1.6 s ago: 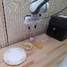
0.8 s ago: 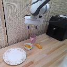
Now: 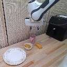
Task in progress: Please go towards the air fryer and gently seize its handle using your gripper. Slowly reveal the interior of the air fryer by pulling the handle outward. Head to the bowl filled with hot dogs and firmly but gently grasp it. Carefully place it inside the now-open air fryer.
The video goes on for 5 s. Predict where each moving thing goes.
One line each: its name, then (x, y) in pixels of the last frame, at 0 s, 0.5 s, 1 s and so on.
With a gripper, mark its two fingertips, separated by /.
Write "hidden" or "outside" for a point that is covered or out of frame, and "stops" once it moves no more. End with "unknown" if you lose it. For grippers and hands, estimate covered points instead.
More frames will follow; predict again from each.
black air fryer drawer: (58, 31) (58, 31) (58, 31) (58, 31) (58, 31) (58, 31) (58, 31) (58, 31) (58, 31) (58, 31) (57, 32)
gripper: (38, 29)/(32, 29) (39, 28)/(33, 28) (42, 31)/(37, 29) (46, 31)/(41, 29) (50, 31)/(46, 29) (54, 32)/(50, 30) (56, 32)/(52, 30) (56, 32)/(53, 31) (56, 32)/(54, 32) (55, 33)/(53, 32) (54, 33)/(52, 33)

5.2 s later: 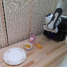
black air fryer drawer: (56, 32) (55, 33) (53, 34) (52, 36) stops
gripper: (53, 34)/(51, 33) (51, 34)/(49, 33) (50, 35)/(47, 35) (48, 38)/(46, 37) (48, 38)/(45, 37) (49, 35)/(44, 33) (47, 31)/(41, 30) (42, 32)/(36, 31) (39, 34)/(33, 33) (39, 37)/(33, 36) (38, 39)/(31, 39)

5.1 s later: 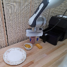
small white bowl with hot dogs: (28, 46) (28, 46) (28, 46) (28, 46) (29, 46) (30, 46) (29, 43) (29, 38) (31, 32) (33, 25) (37, 23)
gripper: (37, 40)/(31, 40) (37, 42)/(32, 43) (37, 43)/(31, 45) (36, 45)/(31, 46) (36, 46)/(32, 47) (35, 46)/(33, 46) (33, 43)/(33, 43) (32, 39)/(31, 39) (33, 32)/(33, 32) (37, 26)/(37, 26) (41, 24)/(41, 24)

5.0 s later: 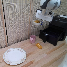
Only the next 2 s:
small white bowl with hot dogs: (37, 23) (42, 23) (48, 24) (49, 28) (49, 32)
gripper: (41, 24)/(41, 24) (45, 25)/(45, 25) (51, 26)/(51, 26) (54, 30)/(54, 30) (53, 34)/(53, 33)

